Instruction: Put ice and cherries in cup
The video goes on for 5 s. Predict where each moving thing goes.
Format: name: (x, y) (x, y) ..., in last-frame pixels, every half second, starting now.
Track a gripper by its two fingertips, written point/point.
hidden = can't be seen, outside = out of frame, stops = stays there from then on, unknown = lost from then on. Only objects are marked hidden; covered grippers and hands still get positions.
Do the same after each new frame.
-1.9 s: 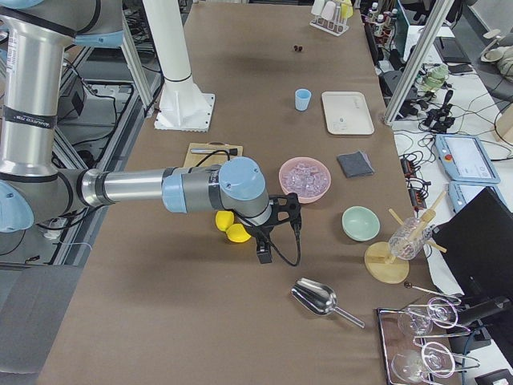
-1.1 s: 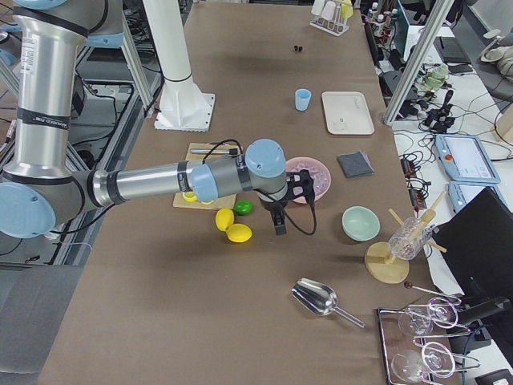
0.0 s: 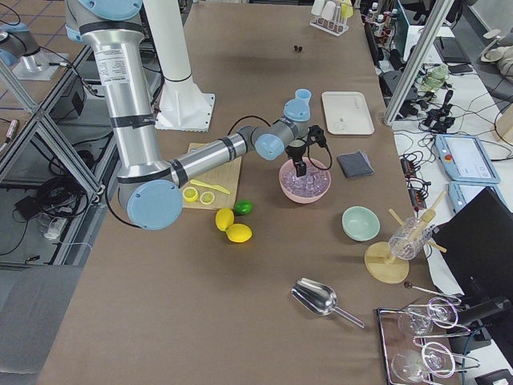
clear ice cube: (303, 173) (303, 173) (303, 172) (304, 163) (307, 132) (305, 106) (304, 87) hidden hidden hidden hidden
robot's right gripper: (292, 162)/(300, 178) (290, 168)/(297, 180) (291, 174)/(294, 179) (299, 160)/(302, 165) (306, 114)/(308, 119) (304, 88)/(305, 92) (302, 82)/(302, 86) (301, 82)/(302, 94) (300, 121)/(305, 136) (304, 165)/(311, 181) (311, 167)/(318, 182)

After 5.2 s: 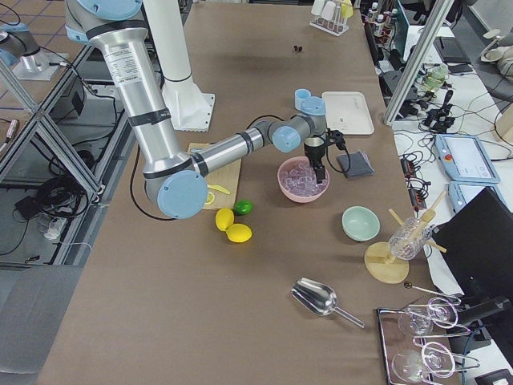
clear ice cube: (321, 182) (321, 182) (321, 182) (321, 182) (321, 182) (322, 182) (323, 181) (324, 181) (322, 166) (320, 150) (316, 131)
robot's right gripper: (312, 168)/(319, 182) (314, 172)/(319, 185) (313, 175)/(317, 186) (314, 175)/(316, 179) (316, 167)/(317, 170) (316, 169)/(319, 177) (317, 168)/(321, 178) (320, 171)/(324, 180) (322, 175)/(323, 179) (324, 163)/(325, 167) (314, 126)/(314, 130)

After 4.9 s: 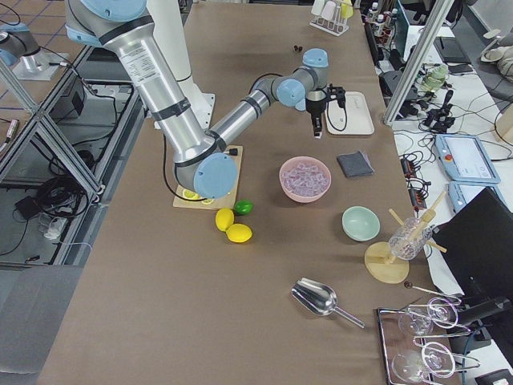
clear ice cube: (318, 136) (305, 103) hidden hidden hidden hidden hidden hidden hidden hidden hidden
clear ice cube: (299, 183) (299, 183) (299, 183) (299, 183) (299, 183) (299, 183) (299, 183) (299, 183) (299, 182) (301, 168) (302, 153)
robot's right gripper: (316, 133)/(317, 137) (304, 94)/(304, 98) (297, 83)/(297, 87) (299, 82)/(298, 86) (302, 96)/(303, 106) (300, 143)/(303, 152) (298, 170)/(301, 179) (298, 176)/(302, 184) (299, 179)/(300, 183) (299, 172)/(301, 177) (304, 153)/(305, 158)

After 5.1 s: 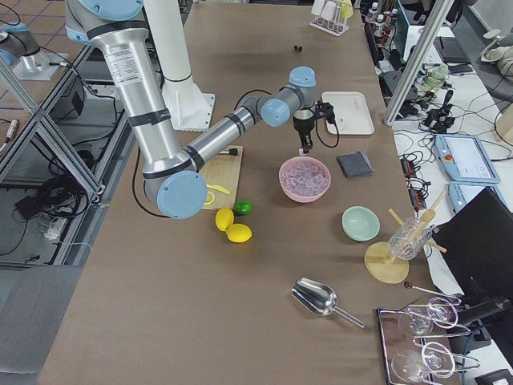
clear ice cube: (302, 152) (301, 122) (301, 92) (301, 89) hidden hidden hidden hidden hidden hidden hidden
robot's left gripper: outside outside outside outside outside outside (295, 18)/(293, 24) (298, 37)/(296, 45) (298, 43)/(296, 50) (297, 48)/(296, 51) (302, 48)/(302, 51)
robot's right gripper: (304, 149)/(306, 153) (305, 96)/(305, 100) (302, 82)/(302, 86) (302, 85)/(302, 89) (303, 88)/(303, 92) (296, 88)/(297, 101) (290, 118)/(294, 134) (283, 171)/(291, 190) (267, 212)/(276, 236) (258, 243)/(266, 270) (251, 259)/(259, 287)

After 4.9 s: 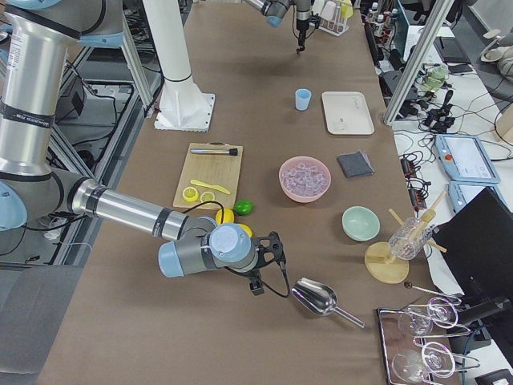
pair of dark cherries: (299, 51) (306, 57) (313, 63) (318, 69) (315, 75) (312, 81) (310, 86) (309, 89) stops
robot's left gripper: (300, 48)/(299, 50) (314, 51)/(314, 53) (317, 61)/(319, 64) (318, 67)/(320, 69) (315, 74)/(318, 76) (311, 80)/(314, 82) (311, 81)/(313, 83) (309, 79)/(313, 84) (306, 76)/(314, 84) (313, 83)/(315, 86) (312, 86)/(314, 88)
robot's right gripper: (253, 256)/(260, 284) (256, 268)/(262, 297) (289, 245)/(294, 272) (295, 237)/(301, 263) (294, 227)/(297, 254) (299, 232)/(303, 259) (305, 235)/(307, 262) (305, 237)/(307, 264) (304, 238)/(307, 265) stops

